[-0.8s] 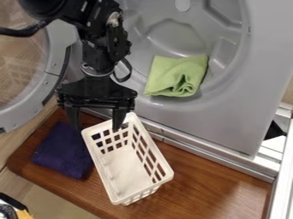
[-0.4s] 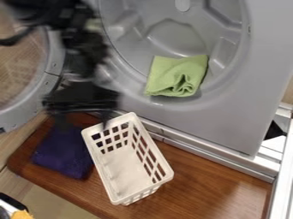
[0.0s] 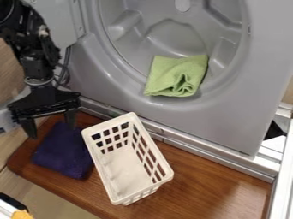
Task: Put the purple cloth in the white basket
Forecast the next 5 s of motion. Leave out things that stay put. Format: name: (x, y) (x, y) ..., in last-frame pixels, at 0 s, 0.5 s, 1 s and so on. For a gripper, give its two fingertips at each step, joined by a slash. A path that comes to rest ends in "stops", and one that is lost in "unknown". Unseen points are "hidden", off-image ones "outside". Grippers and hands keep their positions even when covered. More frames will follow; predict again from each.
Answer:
purple cloth: (64, 150) (65, 150) (66, 151) (67, 151) (69, 151) (75, 142) (83, 128) (98, 121) (113, 113) (130, 141) (140, 159)
white plastic basket: (127, 159) (133, 159) (137, 160) (138, 160) (139, 161) (143, 162) (158, 165) (152, 168) (146, 171) stops
black robot gripper: (34, 138)/(72, 128) (43, 154)/(81, 146) (51, 166)/(87, 159) (60, 172)/(89, 166) (65, 170)/(84, 165) (74, 157)/(88, 153) (80, 140)/(94, 136) (92, 134)/(107, 131) (104, 128)/(120, 125) (122, 162)/(138, 160) (131, 184)/(152, 182)

